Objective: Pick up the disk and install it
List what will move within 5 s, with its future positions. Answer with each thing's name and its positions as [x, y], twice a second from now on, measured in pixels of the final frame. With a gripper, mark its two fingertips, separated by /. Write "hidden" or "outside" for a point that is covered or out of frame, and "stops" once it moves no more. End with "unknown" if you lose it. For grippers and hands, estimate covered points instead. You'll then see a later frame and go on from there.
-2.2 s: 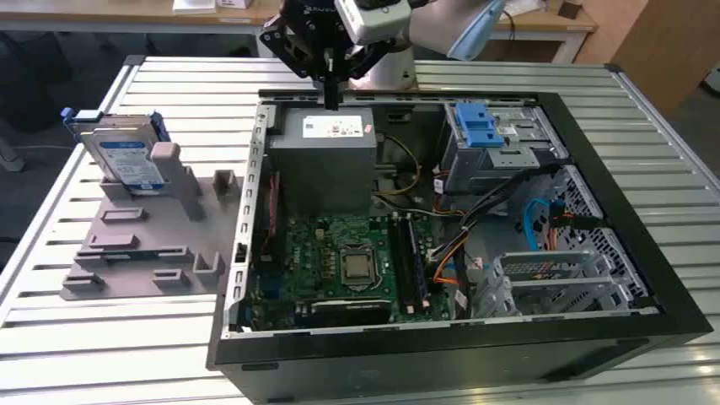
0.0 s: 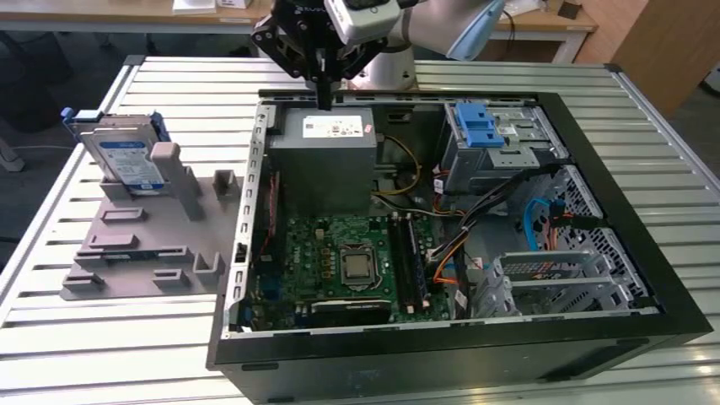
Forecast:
gripper: [328, 109]/[327, 109] [326, 109]/[326, 109] [324, 109]/[324, 109] [323, 109]/[322, 109] [321, 109]/[321, 109] [319, 109]/[318, 109] [317, 109]/[316, 109] [314, 110]/[313, 110] [311, 110]/[310, 110] [308, 110]/[307, 110] [304, 110]/[303, 110]

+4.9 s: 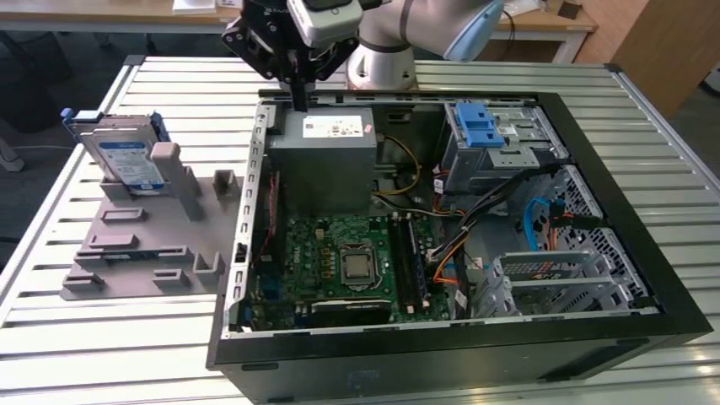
gripper: [305, 110]/[304, 110] [301, 111]/[301, 111] [298, 111]/[298, 111] [295, 111]/[295, 111] [292, 111]/[292, 111] [290, 112]/[289, 112] [288, 112]/[287, 112] [285, 112]/[284, 112] [282, 113]/[281, 113] [279, 113]/[278, 113] [276, 114]/[275, 114]

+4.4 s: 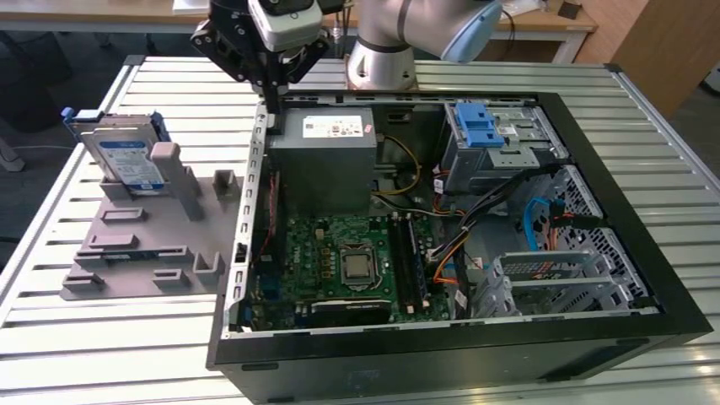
gripper: [279, 113]/[279, 113] [276, 113]/[276, 113] [274, 114]/[273, 114] [271, 114]/[270, 114] [268, 114]/[267, 114] [264, 115]/[264, 115] [261, 115]/[261, 115] [258, 115]/[258, 115] [255, 116]/[254, 116] [252, 116]/[251, 116] [249, 116]/[248, 116]

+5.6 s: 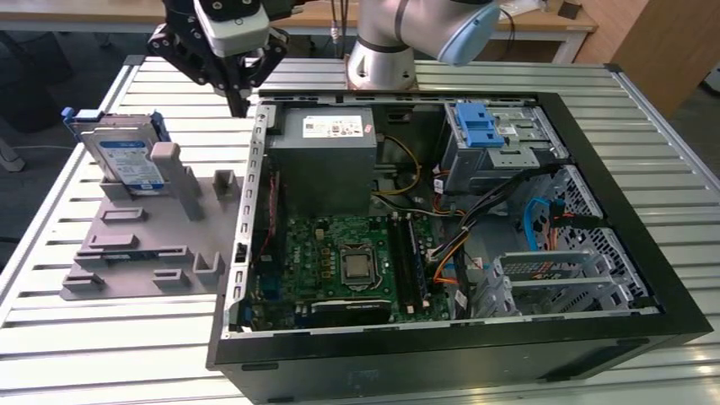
gripper: [245, 117]/[244, 117] [241, 117]/[241, 117] [237, 117]/[237, 117] [230, 117]/[230, 117] [223, 117]/[223, 117] [218, 117]/[218, 117] [214, 117]/[213, 117] [209, 118]/[209, 118] [206, 118]/[205, 118] [202, 118]/[201, 118] [198, 119]/[197, 119]

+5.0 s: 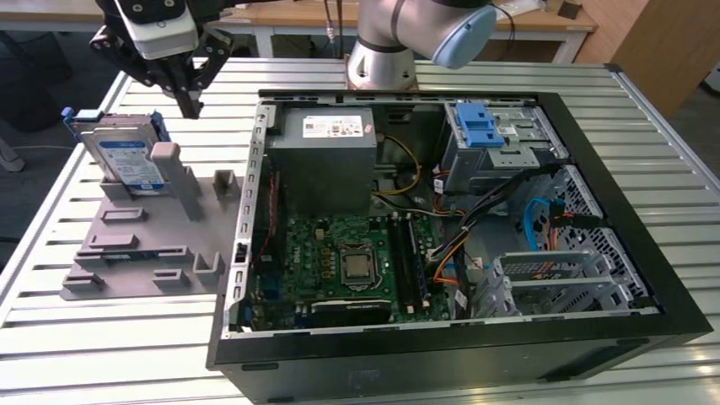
gripper: [198, 119]/[197, 119] [193, 119]/[193, 119] [184, 119]/[184, 119] [172, 114]/[172, 114] [160, 111]/[159, 111] [148, 111]/[147, 111] [137, 110]/[136, 110] [126, 110]/[125, 110] [115, 110]/[114, 110] [106, 109]/[105, 108] [93, 106]/[93, 106]

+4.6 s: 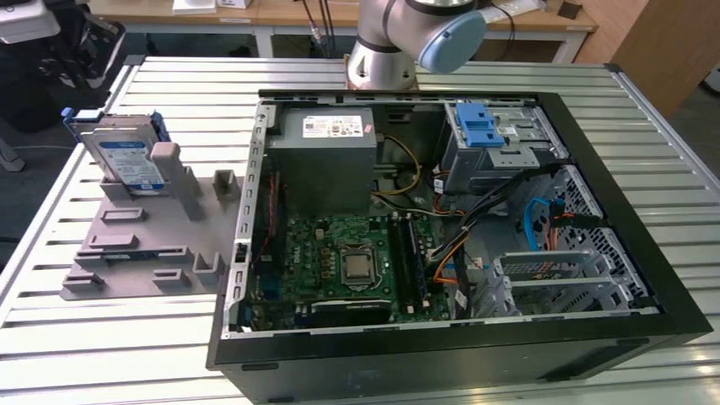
gripper: [104, 108]/[104, 108] [90, 106]/[90, 106] [80, 101]/[79, 101] [76, 97]/[75, 97] stops

